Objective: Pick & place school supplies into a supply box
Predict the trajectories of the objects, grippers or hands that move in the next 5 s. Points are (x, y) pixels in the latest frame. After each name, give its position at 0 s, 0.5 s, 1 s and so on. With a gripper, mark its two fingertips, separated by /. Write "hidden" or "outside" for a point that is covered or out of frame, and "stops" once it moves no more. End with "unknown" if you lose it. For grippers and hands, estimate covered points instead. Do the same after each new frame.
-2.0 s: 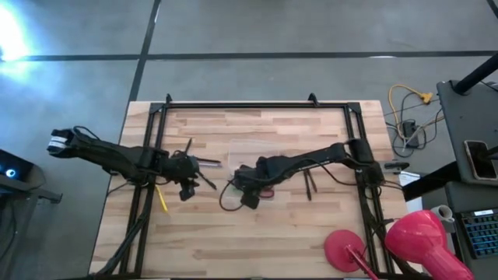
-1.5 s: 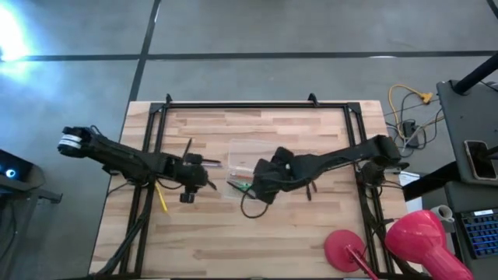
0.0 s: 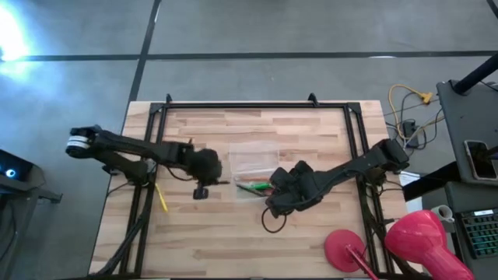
dark gray pen: (214, 183) (232, 185) (249, 187) (253, 187) stops
dark red pen: hidden hidden (311, 178) (311, 178) (308, 174) (303, 166) (268, 167) (259, 178) hidden hidden hidden
robot's left gripper: (217, 184)/(217, 184) (245, 174)/(245, 175) (265, 186)/(265, 187) (263, 182)/(263, 187) (260, 170)/(260, 177) (225, 166)/(227, 172) (200, 172)/(202, 176) (199, 167)/(202, 172) (201, 160)/(203, 165) (209, 154)/(210, 160) (205, 160)/(206, 166)
robot's right gripper: (277, 187)/(285, 178) (300, 182)/(310, 176) (320, 198)/(332, 196) (317, 196)/(328, 193) (311, 190)/(320, 187) (312, 183)/(313, 183) (275, 172)/(275, 172) (268, 189)/(270, 184) (263, 191)/(266, 184) stops

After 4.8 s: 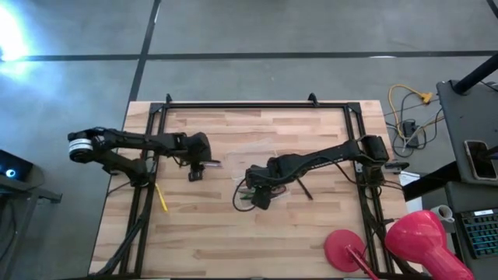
lavender marker: (207, 164) (207, 166) (207, 166) (217, 171) (226, 176) (236, 180) (248, 182) (252, 183) stops
robot's left gripper: (205, 161)/(206, 167) (211, 158)/(211, 164) (207, 168)/(207, 173) (210, 171)/(210, 172) (216, 169)/(216, 170) (237, 182)/(237, 183) (258, 182)/(258, 183) (264, 174)/(267, 179) (234, 174)/(237, 179) (214, 163)/(217, 168) (211, 164)/(214, 169)
robot's right gripper: (260, 191)/(263, 184) (260, 191)/(263, 184) (259, 188)/(263, 182) (258, 187)/(261, 181) (251, 188)/(254, 182) (256, 175)/(259, 169) (287, 177)/(289, 171) (297, 179)/(299, 173) (299, 181)/(301, 176) (298, 182)/(300, 177) (301, 183)/(305, 181)

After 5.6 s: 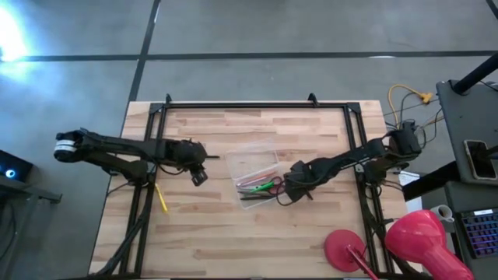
black pen: (303, 186) (288, 183) (275, 182) (270, 187) (266, 192) stops
robot's left gripper: (202, 163)/(205, 168) (192, 156)/(194, 161) (192, 150)/(196, 155) (194, 151)/(197, 156) (198, 149)/(200, 155) (206, 152)/(208, 157) (205, 144)/(209, 148) (205, 149)/(207, 153) stops
robot's right gripper: (302, 190)/(308, 186) (304, 188)/(304, 188) (273, 183)/(273, 182) (272, 188)/(272, 183) (275, 189)/(276, 184) (278, 190)/(277, 186) (277, 210)/(276, 207) (281, 215)/(281, 212) (282, 207)/(283, 205) (277, 209)/(278, 208) (273, 205)/(274, 203)

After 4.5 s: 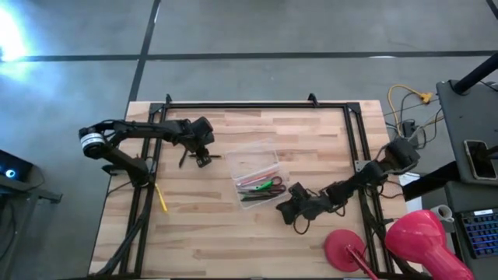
black pen: (205, 156) (204, 157) (203, 155) hidden hidden (220, 142) (254, 178) (261, 184) stops
dark red pen: (186, 153) (186, 153) (186, 153) (186, 153) (186, 153) (186, 153) (186, 153) hidden hidden (186, 153) (198, 145)
robot's left gripper: (206, 149)/(208, 154) (206, 151)/(207, 156) (205, 157)/(207, 162) (203, 159)/(205, 162) (204, 160)/(204, 160) (222, 132)/(222, 132) (251, 179)/(251, 179) (226, 157)/(226, 157) (187, 154)/(194, 159) (181, 154)/(188, 158) (190, 160)/(190, 160)

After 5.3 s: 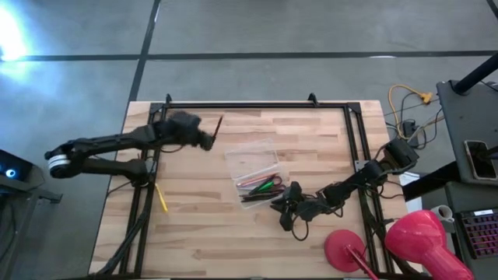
dark red pen: (216, 131) (229, 151) (242, 171) (253, 187) stops
yellow pen: (161, 198) (161, 198) (161, 198) (161, 198) (161, 198) hidden hidden hidden hidden (171, 194) (199, 180)
robot's left gripper: (214, 139)/(214, 139) (250, 151)/(250, 151) (257, 177)/(258, 179) (250, 175)/(252, 180) (203, 190)/(206, 195) (178, 196)/(184, 197) (159, 195)/(166, 196) (163, 203)/(169, 203) (162, 207)/(168, 207) (166, 206)/(170, 206) (191, 193)/(192, 193)

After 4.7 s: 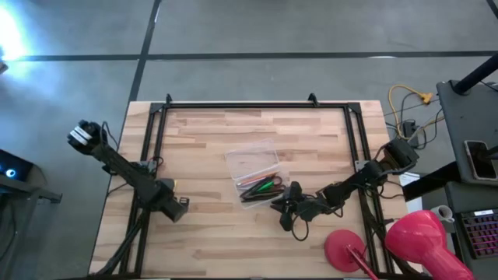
clear plastic supply box: (257, 174) (257, 174) (257, 174) (257, 174) (257, 174) (257, 174) (257, 175) (260, 177) (262, 183) (264, 187) (264, 187)
yellow pen: (171, 194) (217, 171) (262, 173) (261, 187) stops
robot's left gripper: (169, 205)/(170, 206) (214, 180)/(214, 180) (254, 175)/(254, 176) (253, 186)/(254, 189) (240, 161)/(242, 164) (220, 127)/(222, 127) (226, 141)/(227, 141) (243, 144)/(244, 144) (255, 156)/(256, 157) (258, 180)/(258, 181) (259, 184)/(259, 185)

